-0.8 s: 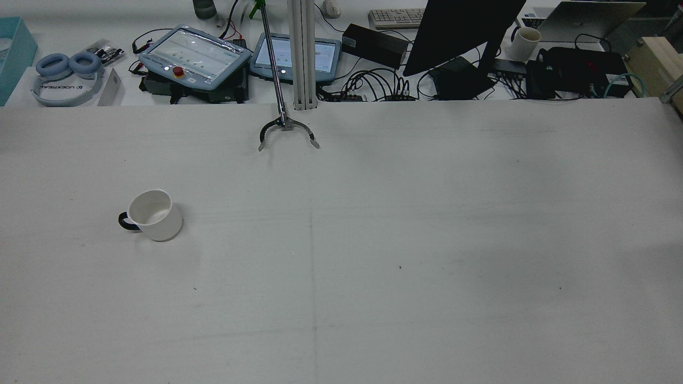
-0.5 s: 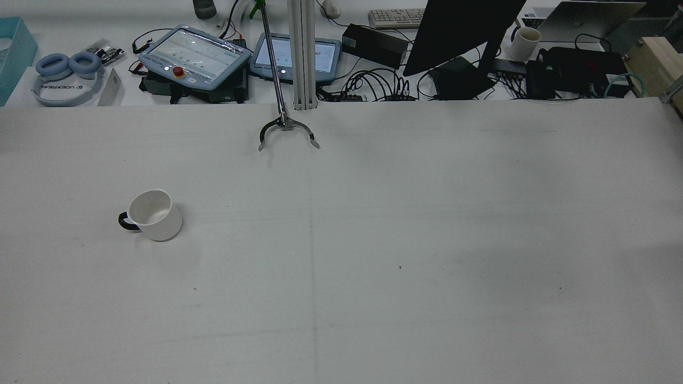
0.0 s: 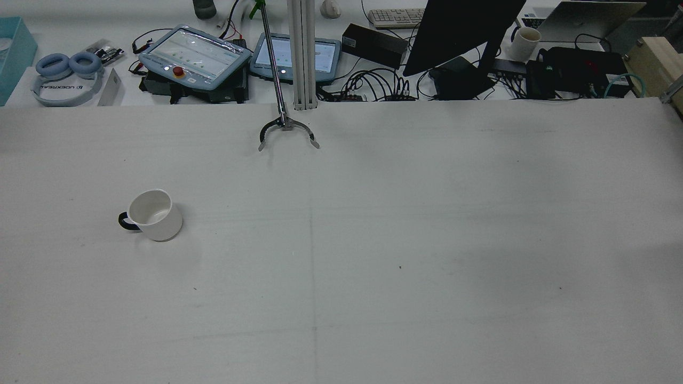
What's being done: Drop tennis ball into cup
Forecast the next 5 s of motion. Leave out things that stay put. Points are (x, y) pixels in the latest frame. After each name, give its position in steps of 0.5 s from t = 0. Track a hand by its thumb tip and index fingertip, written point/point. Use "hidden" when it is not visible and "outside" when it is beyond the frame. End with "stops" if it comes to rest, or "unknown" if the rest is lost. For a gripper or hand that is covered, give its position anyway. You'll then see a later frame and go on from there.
yellow tennis ball: hidden hidden hidden (35, 86) (63, 118) (90, 148) (117, 177) (124, 183) (124, 184) (123, 183) (131, 189)
five-fingered robot hand: outside outside outside (39, 92)/(90, 62) (66, 124)/(117, 95) (92, 152)/(144, 126) (118, 181)/(171, 157) (125, 185)/(178, 163) (125, 190)/(173, 150) (124, 189)/(171, 143) (115, 186)/(170, 140)

